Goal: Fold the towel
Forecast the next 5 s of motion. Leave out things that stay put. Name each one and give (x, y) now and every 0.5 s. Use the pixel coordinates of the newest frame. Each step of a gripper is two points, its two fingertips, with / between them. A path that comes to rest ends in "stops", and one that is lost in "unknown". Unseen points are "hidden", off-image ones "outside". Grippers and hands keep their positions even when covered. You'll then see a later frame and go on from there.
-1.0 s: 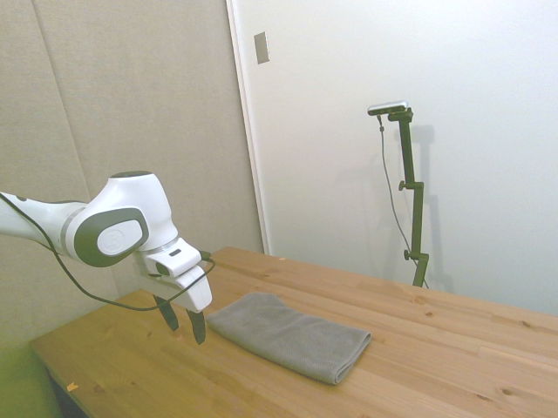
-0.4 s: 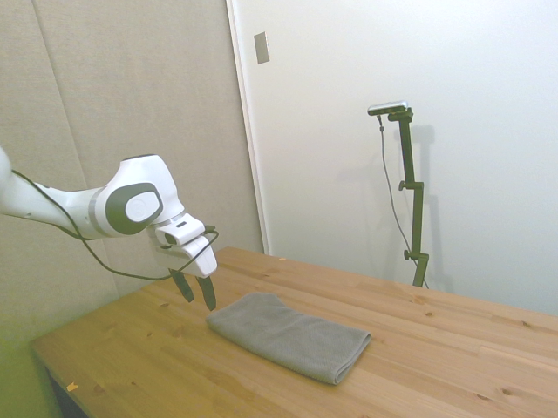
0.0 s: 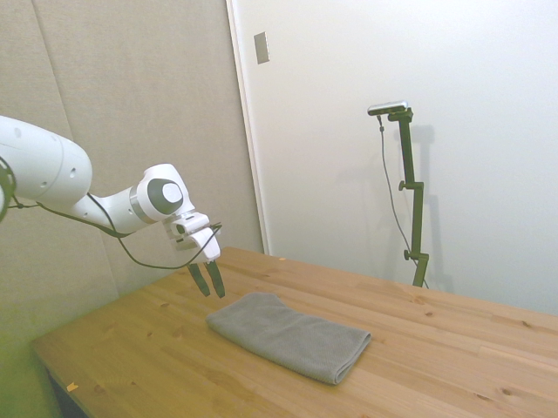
gray towel: (290, 337) (290, 337) (290, 337) (290, 336) (290, 336) (289, 334) (287, 327) (293, 323) (310, 324) (323, 335) (325, 338)
gripper: (221, 294)/(208, 293) (227, 297)/(216, 300) (236, 304)/(225, 308) (249, 306)/(238, 311) (247, 309)/(239, 312) (241, 307)/(237, 308) (240, 292)/(240, 292) (260, 278)/(260, 278) (295, 286)/(295, 286) (322, 310)/(322, 310) (329, 313)/(329, 313)

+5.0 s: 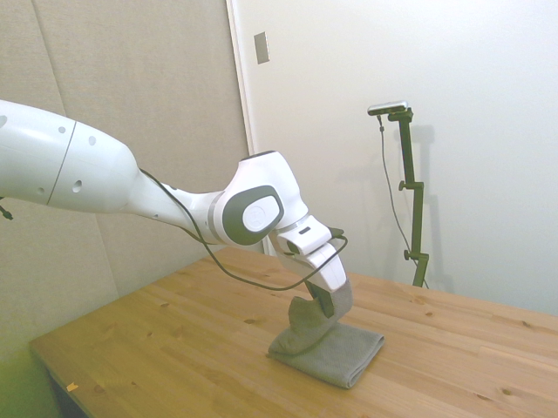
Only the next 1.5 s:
gripper: (329, 313)/(329, 313) (334, 317)/(330, 314) (328, 317)/(316, 310) unknown

